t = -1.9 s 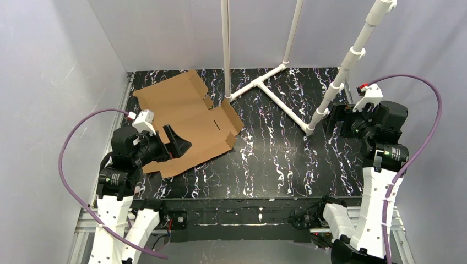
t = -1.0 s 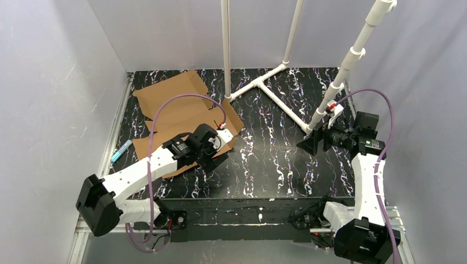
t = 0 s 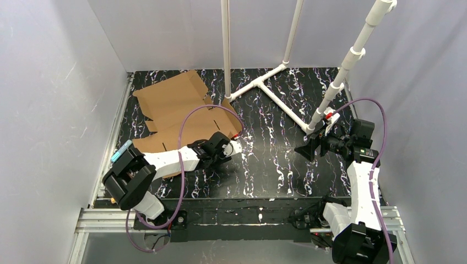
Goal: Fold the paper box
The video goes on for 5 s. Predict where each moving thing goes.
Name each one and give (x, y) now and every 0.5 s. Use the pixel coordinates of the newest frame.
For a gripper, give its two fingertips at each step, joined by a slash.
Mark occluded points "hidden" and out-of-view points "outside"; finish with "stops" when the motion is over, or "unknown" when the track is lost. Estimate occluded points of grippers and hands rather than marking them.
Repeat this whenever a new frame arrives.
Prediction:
brown cardboard box: (186, 123) (194, 126) (211, 134) (221, 145) (223, 146) (223, 146) (222, 147) (222, 147) (220, 148) (218, 149) (217, 150)
robot's left gripper: (208, 147)/(212, 158) (212, 151)/(212, 152) (247, 162)/(247, 163) (258, 168)/(265, 177) (233, 180)/(234, 180) (242, 181)/(242, 181) (242, 182)/(243, 183) (242, 180)/(242, 180) (238, 181)/(239, 181) (239, 180)/(240, 181) (234, 175)/(235, 175)
robot's right gripper: (295, 147)/(307, 136) (295, 148)/(307, 136) (296, 148)/(308, 136) (300, 150)/(312, 137) (288, 157)/(289, 157) (276, 165)/(276, 165) (272, 171)/(272, 171) (259, 121)/(261, 119) (248, 117)/(248, 117) (235, 128)/(235, 128) (237, 124)/(239, 123)

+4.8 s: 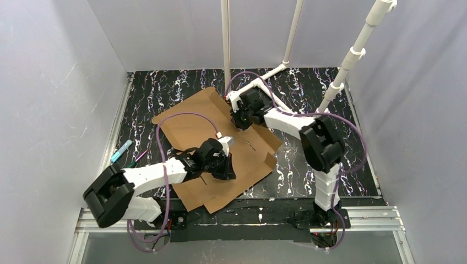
brown cardboard box: (217, 150) (217, 150) (217, 150) (217, 150) (217, 150) (217, 149) (217, 145) (217, 141) (222, 140) (227, 140) (231, 146)
robot's left gripper: (235, 176)/(236, 177) (214, 167)/(219, 167) (201, 162)/(215, 162) (178, 153)/(190, 142) (169, 152)/(181, 138) (173, 143)/(181, 132) (178, 134)/(178, 134) (179, 130)/(179, 130) (181, 129)/(181, 129) (192, 134)/(192, 134) (192, 138)/(193, 138)
robot's right gripper: (237, 125)/(238, 125) (264, 155)/(267, 139) (273, 139)/(284, 126) (274, 145)/(284, 133) (273, 147)/(282, 134) (272, 147)/(282, 134) (272, 147)/(281, 135) (274, 145)/(284, 134) (269, 140)/(277, 132) (264, 132)/(272, 120) (251, 115)/(260, 104)

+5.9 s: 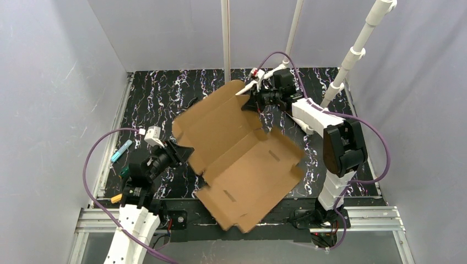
brown cardboard box: (239, 155) (241, 153) (241, 153) (241, 153) (239, 153) (238, 153) (232, 144) (239, 150) (252, 160) (247, 152) (237, 141)
robot's left gripper: (187, 148)/(193, 147) (179, 115)/(198, 121) (196, 117)/(209, 122) (190, 104)/(206, 113) (201, 113)/(210, 118) (201, 113)/(202, 114) (198, 104)/(199, 105) (221, 119)/(222, 119) (231, 124)/(231, 124) (217, 113)/(217, 113) (208, 103)/(208, 103)
robot's right gripper: (242, 107)/(242, 107) (248, 104)/(248, 104) (247, 105)/(247, 105) (247, 106)/(247, 106) (246, 106)/(246, 106) (246, 109)/(250, 95) (265, 119)/(266, 115) (264, 142)/(264, 142) (264, 146)/(264, 146) (257, 145)/(257, 145) (259, 135)/(263, 128)

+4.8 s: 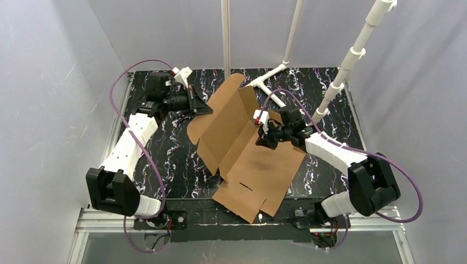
brown cardboard box: (245, 148) (237, 137) (236, 136) (230, 129) (228, 125) (230, 132) (231, 136) (226, 125) (229, 124) (230, 119) (236, 124)
robot's left gripper: (212, 110)/(213, 110) (206, 101)/(207, 101) (206, 102)/(206, 102) (202, 95)/(202, 94) (201, 78)/(202, 78) (202, 88)/(203, 88) (203, 98)/(203, 98) (193, 76)/(193, 76) (203, 81)/(203, 81) (206, 75)/(207, 75) (207, 68)/(208, 68)
robot's right gripper: (256, 143)/(256, 143) (261, 122)/(269, 110) (253, 120)/(256, 109) (249, 106)/(249, 106) (248, 97)/(248, 97) (253, 107)/(253, 107) (257, 118)/(257, 118) (248, 95)/(248, 95) (254, 107)/(254, 107) (260, 102)/(260, 102) (259, 90)/(259, 90)

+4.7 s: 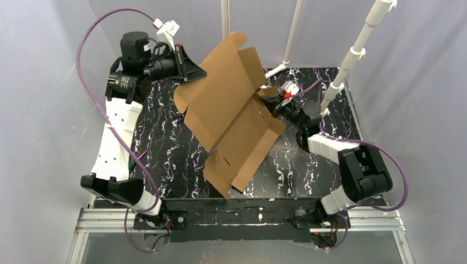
brown cardboard box: (229, 114) (241, 130) (242, 132) (241, 134) (242, 136) (243, 137) (245, 138) (245, 137) (243, 132) (240, 126) (231, 116)
robot's left gripper: (205, 70)/(206, 70) (212, 72)/(212, 73) (225, 86)/(226, 86) (215, 86)/(216, 86) (199, 96)/(215, 97) (193, 122)/(206, 117) (197, 136)/(201, 120) (204, 145)/(210, 126) (208, 130)/(212, 122) (210, 110)/(211, 109) (205, 100)/(206, 100)
robot's right gripper: (260, 96)/(260, 96) (259, 95)/(259, 95) (265, 109)/(265, 109) (267, 111)/(267, 111) (269, 110)/(269, 110) (270, 109)/(270, 109) (270, 108)/(270, 108) (271, 107)/(271, 107) (270, 108)/(270, 108) (269, 107)/(269, 107) (259, 110)/(264, 105)

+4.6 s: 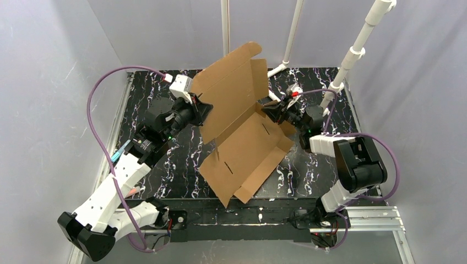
brown cardboard box: (240, 125) (230, 115) (220, 104) (218, 109) (218, 113) (217, 117) (215, 119) (217, 120) (217, 119) (214, 117) (213, 115)
robot's left gripper: (210, 103)/(211, 104) (197, 88)/(198, 88) (197, 93)/(198, 93) (196, 102)/(197, 103) (197, 107)/(198, 108) (197, 114)/(198, 115) (195, 119)/(195, 119) (196, 125)/(197, 126) (195, 124)/(196, 125) (194, 121)/(195, 121) (194, 120)/(194, 120)
robot's right gripper: (262, 107)/(264, 105) (259, 104)/(268, 90) (257, 109)/(265, 98) (249, 106)/(254, 99) (255, 104)/(255, 104) (254, 113)/(254, 113) (246, 123)/(248, 117) (255, 120)/(258, 112) (250, 122)/(257, 109) (240, 120)/(248, 107) (234, 118)/(241, 107)

